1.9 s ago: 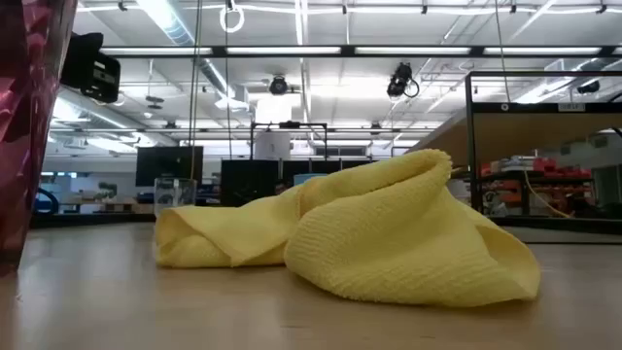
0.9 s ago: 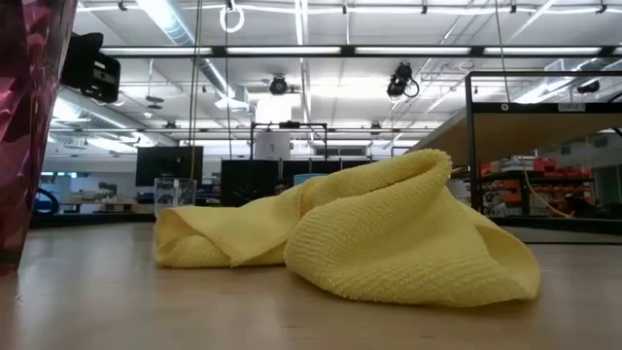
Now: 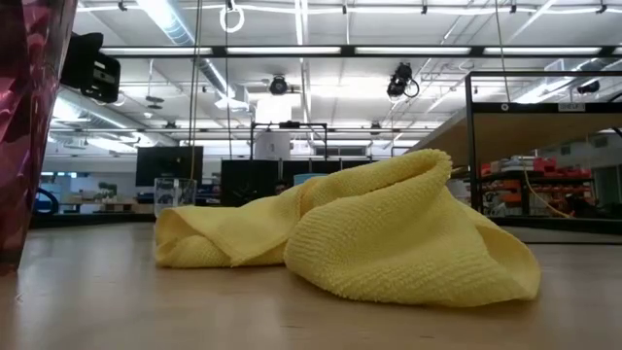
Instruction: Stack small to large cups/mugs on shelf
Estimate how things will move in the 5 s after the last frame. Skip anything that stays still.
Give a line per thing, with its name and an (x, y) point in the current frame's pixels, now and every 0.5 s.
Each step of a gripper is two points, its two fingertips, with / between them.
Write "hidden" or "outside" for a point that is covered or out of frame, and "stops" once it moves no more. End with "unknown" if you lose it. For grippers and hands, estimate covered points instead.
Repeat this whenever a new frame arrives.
robot's left gripper: (98, 43)/(57, 22) (107, 44)/(71, 21) outside outside outside outside outside outside outside outside outside

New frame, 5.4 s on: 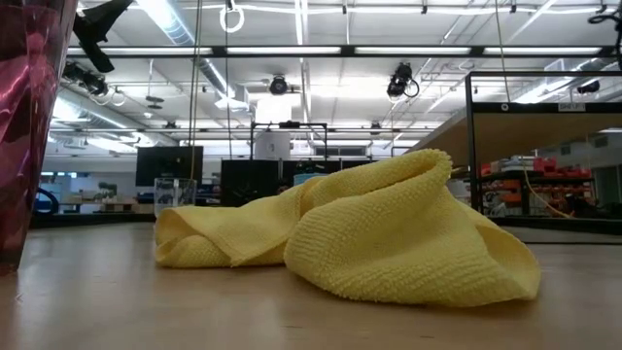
robot's left gripper: outside outside (139, 1)/outside (143, 12)/outside (144, 13)/outside (146, 17)/outside (149, 23)/outside (151, 27)/(142, 2) (151, 29)/(143, 3) (153, 35)/(146, 9) (147, 73)/(150, 54)
robot's right gripper: outside outside outside outside outside (396, 27)/(399, 33) (358, 90)/(362, 94) (341, 135)/(345, 138) (341, 169)/(346, 170) (336, 170)/(341, 171) (334, 165)/(339, 167)

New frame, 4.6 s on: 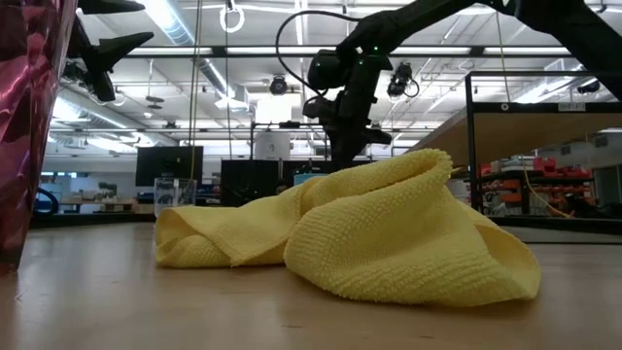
light blue cup: (318, 201) (318, 201) (318, 201) (318, 201) (318, 201) (301, 200) stops
robot's left gripper: (154, 35)/(146, 10) (144, 74)/(149, 56) (126, 83)/(134, 68) (130, 101)/(140, 88) stops
robot's right gripper: (335, 169)/(340, 170) (333, 165)/(339, 167) (329, 164)/(334, 166) (332, 164)/(337, 166) (338, 169)/(343, 171) (337, 177)/(342, 179) (313, 166)/(318, 169) (321, 171)/(326, 173) (312, 167)/(323, 172) (312, 176)/(323, 180) (312, 188)/(321, 191)

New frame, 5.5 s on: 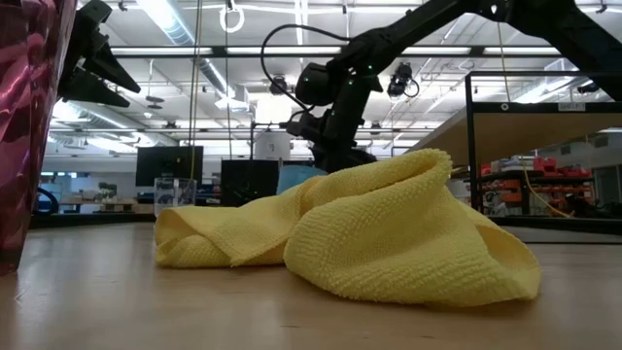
light blue cup: (300, 193) (322, 88) (482, 24) (593, 65) (620, 140) (620, 179) (620, 186) stops
robot's left gripper: (130, 104)/(140, 91) (130, 104)/(140, 91) (129, 106)/(139, 93) (129, 106)/(139, 93) (127, 110)/(137, 97) (125, 112)/(135, 100) (125, 112)/(135, 100) (128, 111)/(138, 98) (136, 112)/(151, 106) (163, 115)/(176, 107) (151, 163)/(166, 160)
robot's right gripper: (319, 190)/(320, 191) (334, 100)/(334, 100) outside outside outside outside outside outside outside/(530, 10) outside outside

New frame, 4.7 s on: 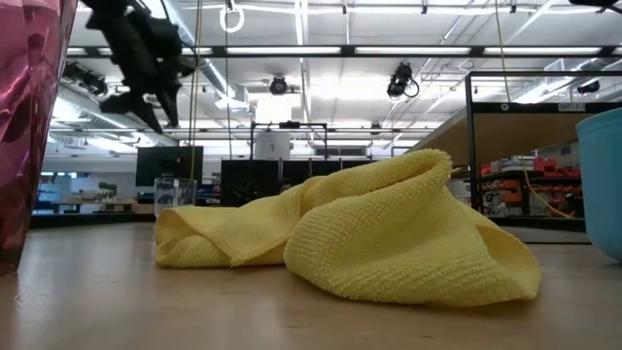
clear glass cup: (175, 202) (175, 202) (184, 200) (208, 195) (263, 168) (307, 162) (320, 177) (316, 186) (317, 198) hidden hidden
robot's left gripper: (162, 135)/(176, 127) (151, 175)/(166, 172) (158, 192)/(171, 191) (189, 195)/(189, 195) (248, 159)/(248, 159) (302, 159)/(302, 159) (309, 182)/(309, 182) (306, 183)/(306, 183) (311, 196)/(311, 196) (330, 197)/(331, 196) (343, 194)/(344, 193)
robot's right gripper: outside outside/(505, 2) outside/(503, 3) outside/(497, 9) (478, 20)/(485, 35) (450, 57)/(458, 66) (403, 71)/(411, 78) (384, 89)/(392, 94) (402, 84)/(409, 88) stops

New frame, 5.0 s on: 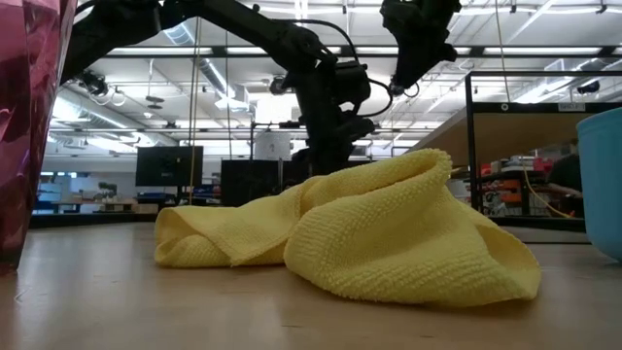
robot's left gripper: (343, 194)/(344, 193) (340, 194)/(345, 193) (330, 160)/(338, 157) (273, 115)/(280, 112) (202, 82)/(210, 80) (151, 89)/(159, 87) (153, 88)/(160, 87) (158, 88)/(164, 86) stops
robot's right gripper: (398, 85)/(406, 89) (398, 85)/(406, 89) (397, 84)/(402, 88) (384, 112)/(389, 117) (348, 129)/(352, 133) (346, 153)/(351, 157) (346, 179)/(351, 180) (339, 179)/(344, 180) (341, 178)/(341, 180) (344, 184)/(343, 184) (342, 189)/(341, 188)

